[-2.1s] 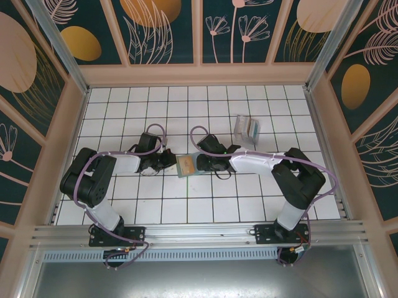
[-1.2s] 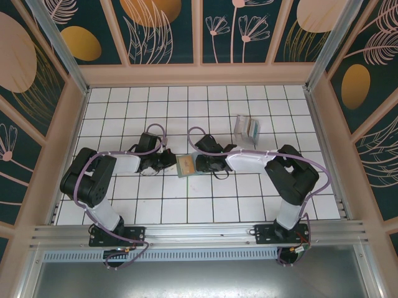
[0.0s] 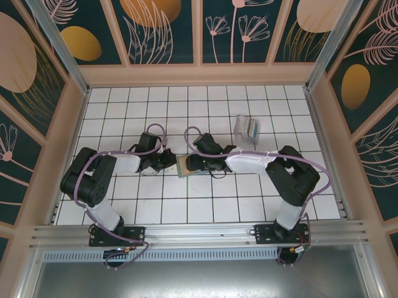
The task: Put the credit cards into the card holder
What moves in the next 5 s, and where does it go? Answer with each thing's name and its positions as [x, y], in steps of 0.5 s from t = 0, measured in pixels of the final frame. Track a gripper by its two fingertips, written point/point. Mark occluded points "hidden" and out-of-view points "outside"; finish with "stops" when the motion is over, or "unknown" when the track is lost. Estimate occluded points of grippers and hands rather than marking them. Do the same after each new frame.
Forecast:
robot's left gripper: [176, 161]/[177, 161] [177, 161]/[177, 161] [177, 161]/[177, 161] [177, 161]/[177, 161] [177, 161]/[178, 161] [177, 161]/[178, 161] [177, 161]/[179, 160] [173, 159]/[180, 155] [163, 157]/[171, 153] [156, 157]/[167, 152] [151, 156]/[168, 150]
robot's right gripper: [190, 164]/[203, 163] [195, 160]/[208, 158] [196, 161]/[210, 159] [197, 164]/[210, 162] [196, 165]/[208, 164] [197, 166]/[206, 165] [191, 164]/[202, 163] [181, 163]/[191, 162] [194, 143]/[205, 145] [238, 115]/[258, 121] [243, 125]/[263, 129]

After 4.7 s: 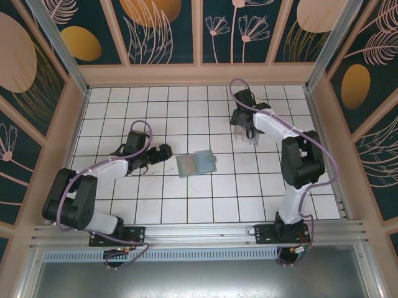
orange credit card: hidden hidden hidden hidden hidden [213, 148] [209, 154] [204, 159] [199, 162] [196, 163] [195, 161]
clear plastic card box: [247, 129] [247, 129] [251, 130] [257, 132] stops
robot's left gripper: [152, 158]/[169, 152] [150, 157]/[168, 151] [151, 158]/[168, 152] [151, 158]/[168, 152] [152, 157]/[170, 152] [161, 161]/[176, 156] [163, 163]/[178, 159] [164, 163]/[177, 159] [166, 162]/[175, 160] [167, 162]/[175, 159] [172, 162]/[176, 161]
robot's right gripper: [240, 121]/[260, 126] [245, 125]/[265, 129] [249, 122]/[267, 126] [256, 124]/[258, 125] [249, 123]/[249, 123] [215, 147]/[215, 147] [205, 158]/[205, 158] [204, 162]/[204, 162] [204, 162]/[205, 162] [201, 162]/[201, 162] [199, 159]/[199, 159]

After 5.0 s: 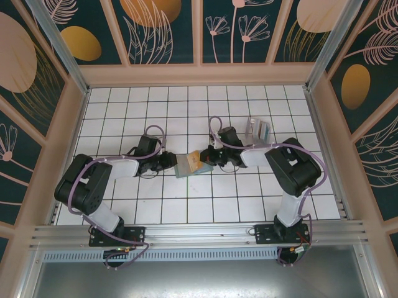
orange credit card: [195, 161] [192, 160] [195, 160] [195, 161] [194, 160] [194, 162] [192, 164] [191, 165] [189, 165] [187, 164] [185, 164]
robot's right gripper: [199, 159]/[199, 159] [196, 158]/[196, 158] [199, 159]/[199, 159] [199, 160]/[199, 160] [198, 159]/[198, 159] [198, 161]/[198, 161] [197, 164]/[197, 165] [195, 164]/[195, 164] [194, 163]/[194, 163] stops

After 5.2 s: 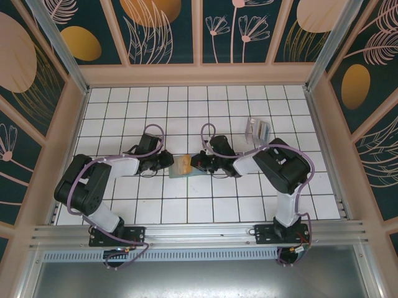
robot's right gripper: [190, 163]/[190, 163] [187, 163]/[188, 164] [185, 162]/[188, 163] [179, 163]/[186, 164] [177, 163]/[184, 164] [181, 162]/[191, 163] [189, 161]/[201, 162] [192, 168]/[205, 169] [190, 168]/[199, 169] [192, 166]/[203, 167] [196, 167]/[204, 168]

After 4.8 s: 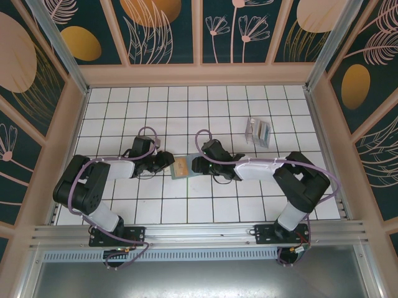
robot's left gripper: [170, 163]/[174, 160] [170, 163]/[174, 160] [170, 163]/[174, 160] [170, 163]/[174, 160] [170, 163]/[174, 160] [170, 163]/[174, 160] [170, 163]/[175, 159] [171, 162]/[176, 158] [176, 157]/[182, 154] stops
robot's right gripper: [195, 165]/[205, 166] [195, 167]/[204, 167] [186, 167]/[194, 167] [184, 163]/[190, 165] [189, 158]/[198, 159] [180, 168]/[193, 165] [179, 170]/[191, 166] [188, 165]/[192, 164] [192, 167]/[195, 166] [193, 161]/[197, 160] [191, 159]/[193, 159]

